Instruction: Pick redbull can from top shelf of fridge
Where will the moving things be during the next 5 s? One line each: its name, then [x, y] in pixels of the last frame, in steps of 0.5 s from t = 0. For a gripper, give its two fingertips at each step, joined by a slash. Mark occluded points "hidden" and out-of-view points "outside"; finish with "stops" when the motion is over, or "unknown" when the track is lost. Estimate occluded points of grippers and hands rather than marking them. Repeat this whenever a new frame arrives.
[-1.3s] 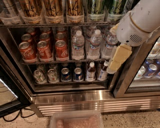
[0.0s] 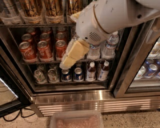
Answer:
robot gripper with yellow fingers: [62, 67]/[71, 17] [54, 67]/[63, 14] [43, 65]/[58, 12] [21, 58]/[48, 10] [8, 53]/[43, 9] [3, 50]/[39, 9] [2, 50]/[33, 10] [0, 49]/[28, 11] [0, 51]/[33, 15] [0, 53]/[39, 19] [0, 52]/[39, 19]

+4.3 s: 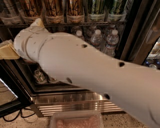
robot gripper with yellow fingers: [0, 53]/[39, 19] [0, 52]/[39, 19] [0, 50]/[36, 18] [0, 48]/[35, 18] [0, 46]/[32, 16] [0, 39]/[28, 12] [0, 36]/[26, 11] [0, 36]/[24, 10] [0, 35]/[16, 9] [0, 33]/[13, 8] [0, 31]/[15, 9]

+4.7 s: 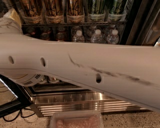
robot gripper with yellow fingers: [0, 32]/[13, 9] [0, 30]/[16, 9] [0, 27]/[20, 9] [0, 27]/[17, 9] [0, 25]/[15, 8] [0, 23]/[12, 6] [0, 20]/[9, 5] [0, 16]/[11, 4] [0, 15]/[13, 3] [0, 13]/[14, 2] [0, 12]/[15, 2]

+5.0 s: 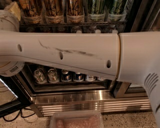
silver Red Bull can: [10, 8] [10, 8] [10, 8] [9, 8] [9, 8] [8, 8] hidden hidden hidden [6, 5] [4, 9]
robot gripper with yellow fingers: [0, 12]/[15, 2] [0, 11]/[15, 2] [0, 10]/[15, 1] [0, 9]/[15, 1] [0, 8]/[14, 0] [0, 6]/[13, 0] [0, 2]/[13, 0] [0, 0]/[14, 0] [0, 0]/[14, 0] [0, 1]/[13, 0] [0, 8]/[10, 1]

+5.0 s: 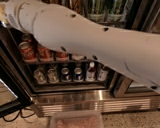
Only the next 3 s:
silver Red Bull can: [4, 9] [3, 11] [6, 14] [12, 17] [22, 19] [42, 24] [51, 30]
robot gripper with yellow fingers: [0, 8]/[10, 1] [0, 9]/[9, 3] [0, 12]/[11, 6] [2, 16]/[17, 10] [9, 18]/[28, 14] [29, 25]/[48, 20] [39, 32]/[58, 27]

